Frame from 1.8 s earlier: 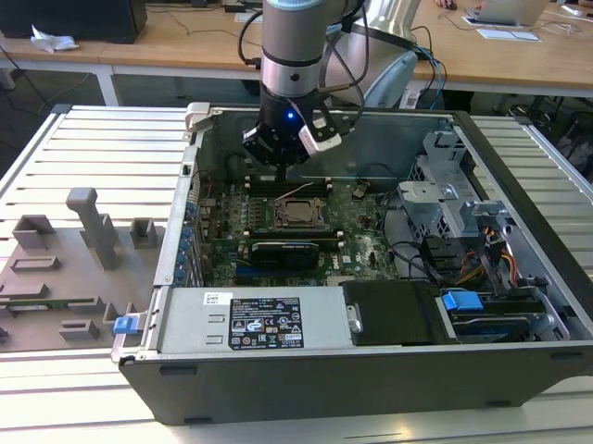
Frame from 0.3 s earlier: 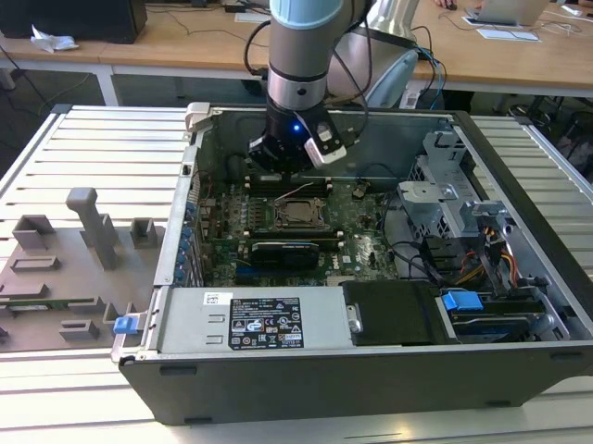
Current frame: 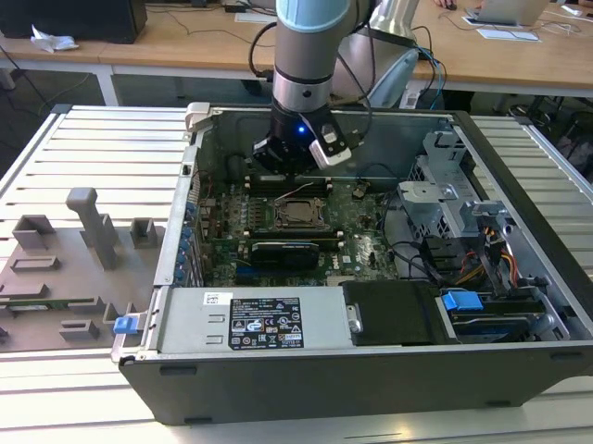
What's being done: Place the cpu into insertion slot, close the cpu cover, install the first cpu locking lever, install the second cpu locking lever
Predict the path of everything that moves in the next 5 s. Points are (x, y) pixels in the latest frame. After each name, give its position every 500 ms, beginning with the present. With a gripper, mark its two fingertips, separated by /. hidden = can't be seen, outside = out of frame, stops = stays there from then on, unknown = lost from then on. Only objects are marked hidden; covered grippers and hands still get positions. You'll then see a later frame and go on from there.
gripper: (287, 188)/(287, 188) (295, 190)/(295, 190) (301, 192)/(301, 192) (304, 195)/(304, 195) (305, 198)/(304, 198) (306, 199)/(305, 199) (308, 199)/(308, 199) (309, 197)/(309, 197) (310, 200)/(310, 200) (311, 208)/(311, 208) (312, 204)/(312, 204)

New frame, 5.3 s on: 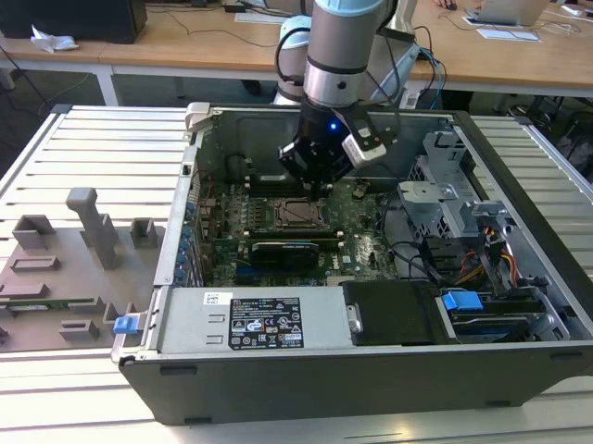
gripper: (313, 199)/(313, 199) (314, 190)/(314, 190) (314, 188)/(314, 188) (314, 188)/(314, 188) (314, 188)/(314, 188) (315, 191)/(314, 191) (313, 199)/(313, 199) (310, 209)/(309, 209) (307, 214)/(307, 214) (296, 218)/(296, 218) (287, 224)/(287, 224)

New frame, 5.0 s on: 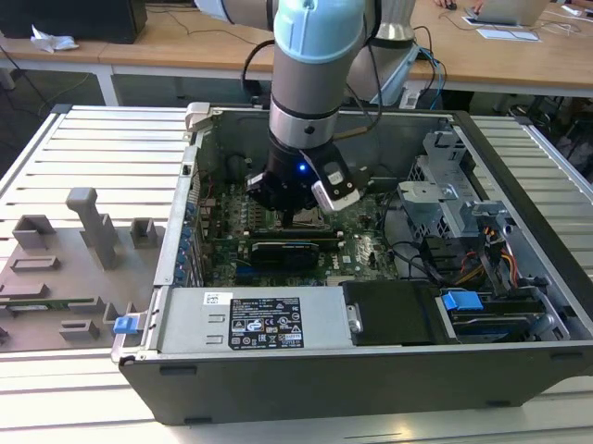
gripper: (287, 224)/(287, 224) (282, 227)/(282, 227) (276, 226)/(276, 226) (274, 225)/(274, 225) (274, 227)/(273, 227) (273, 229)/(272, 229) (273, 226)/(272, 226) (283, 219)/(283, 219) (300, 219)/(299, 219) (303, 222)/(302, 222) (303, 213)/(303, 213)

